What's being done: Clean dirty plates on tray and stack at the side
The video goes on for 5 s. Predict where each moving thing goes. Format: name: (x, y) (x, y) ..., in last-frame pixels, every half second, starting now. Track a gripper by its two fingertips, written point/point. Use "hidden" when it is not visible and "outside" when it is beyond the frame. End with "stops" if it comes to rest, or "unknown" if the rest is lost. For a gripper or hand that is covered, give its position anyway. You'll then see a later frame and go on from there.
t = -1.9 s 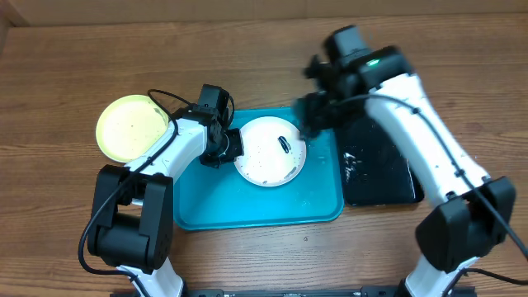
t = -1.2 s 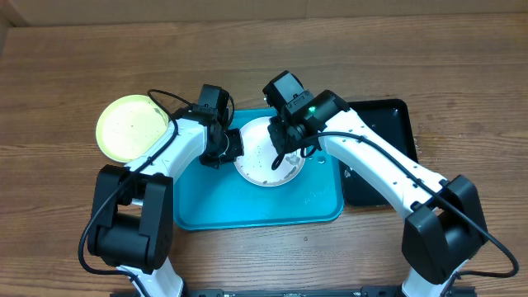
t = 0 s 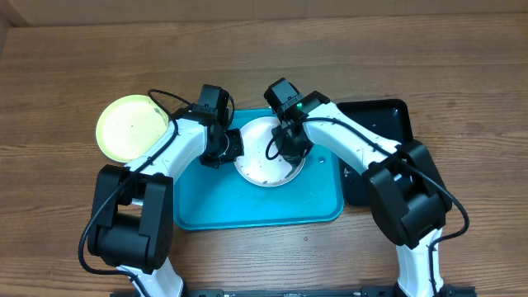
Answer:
green sponge: (292, 157) (291, 157) (282, 160) (269, 150) (296, 137) (330, 132) (359, 139) (377, 142) stops
robot's right gripper: (296, 145)/(296, 145) (293, 147)/(293, 147) (284, 159)/(284, 159) (266, 159)/(266, 159) (284, 132)/(284, 132) (362, 129)/(362, 129) (380, 133)/(380, 133) (367, 141)/(399, 141) (393, 110)/(433, 118) (439, 105)/(478, 121) (443, 90)/(481, 106)

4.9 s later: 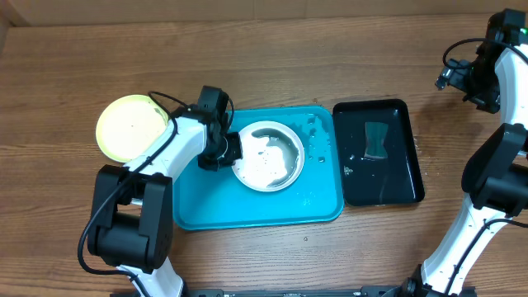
white plate: (267, 156) (283, 127) (309, 109) (350, 109) (390, 108) (398, 105) (398, 101) (406, 139) (416, 187) (302, 96) (240, 107)
robot's left gripper: (232, 160)/(233, 160) (229, 124)/(229, 124) (282, 110)/(282, 110) (328, 118)/(329, 118) (360, 108)/(360, 108) (376, 94)/(376, 94) (376, 94)/(376, 94) (364, 115)/(364, 115) (378, 162)/(378, 162) (262, 103)/(262, 102) (130, 128)/(130, 128)

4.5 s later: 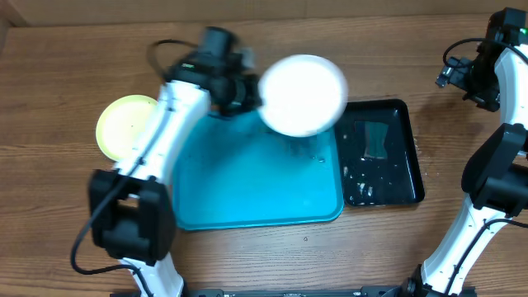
white plate: (302, 96) (240, 107) (178, 118) (130, 127) stops
robot's left gripper: (262, 103)/(262, 102) (130, 128)/(130, 128) (94, 139)/(94, 138) (90, 149)/(108, 130) (116, 133)/(144, 110) (119, 131)/(147, 108) stops
robot's right gripper: (443, 89)/(481, 106) (443, 89)/(481, 106) (443, 89)/(481, 106) (443, 89)/(481, 106) (443, 89)/(481, 106) (443, 89)/(481, 106) (443, 89)/(481, 106) (407, 49)/(454, 59) (341, 76)/(399, 62) (442, 146)/(509, 132) (413, 158)/(467, 147)

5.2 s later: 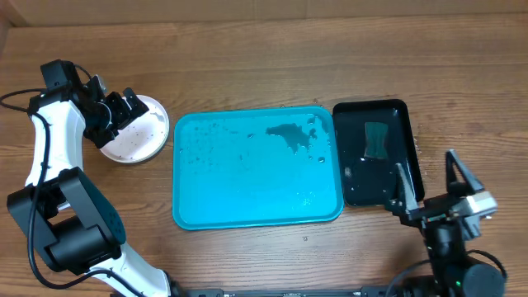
robot's left gripper: (120, 131)/(148, 108) (120, 131)/(148, 108) (120, 131)/(148, 108) (120, 131)/(148, 108) (120, 131)/(148, 108) (121, 131)/(149, 108) (144, 87)/(189, 78) (129, 118)/(183, 115) (132, 160)/(184, 159) (115, 155)/(170, 160) (135, 160)/(181, 164)
robot's right gripper: (398, 163)/(448, 152) (380, 167)/(424, 159) (377, 171)/(419, 164) (372, 175)/(417, 162) stops

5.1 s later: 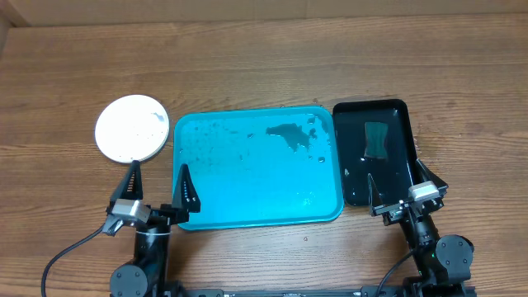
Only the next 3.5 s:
robot's left gripper: (139, 160)/(183, 164) (152, 175)/(193, 173) stops

